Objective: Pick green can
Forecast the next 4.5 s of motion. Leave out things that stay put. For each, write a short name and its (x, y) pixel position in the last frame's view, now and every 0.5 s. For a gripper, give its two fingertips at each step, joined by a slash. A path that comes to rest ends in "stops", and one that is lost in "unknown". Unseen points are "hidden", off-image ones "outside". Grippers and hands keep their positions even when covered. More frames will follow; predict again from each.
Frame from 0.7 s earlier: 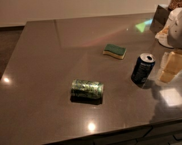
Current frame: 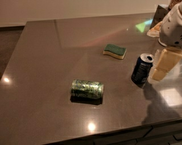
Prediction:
green can: (87, 89) (87, 89) (87, 89) (87, 89) (87, 89) (88, 90) (89, 91) (88, 83) (85, 72) (83, 64)
robot gripper: (152, 82)/(152, 70) (130, 87)/(129, 74) (109, 99)/(108, 81) (99, 110)/(98, 85) (92, 115)/(92, 85) (89, 112)/(89, 85) (87, 102)/(87, 88) (86, 94)/(86, 80) (83, 83)/(84, 70) (82, 76)/(82, 62)

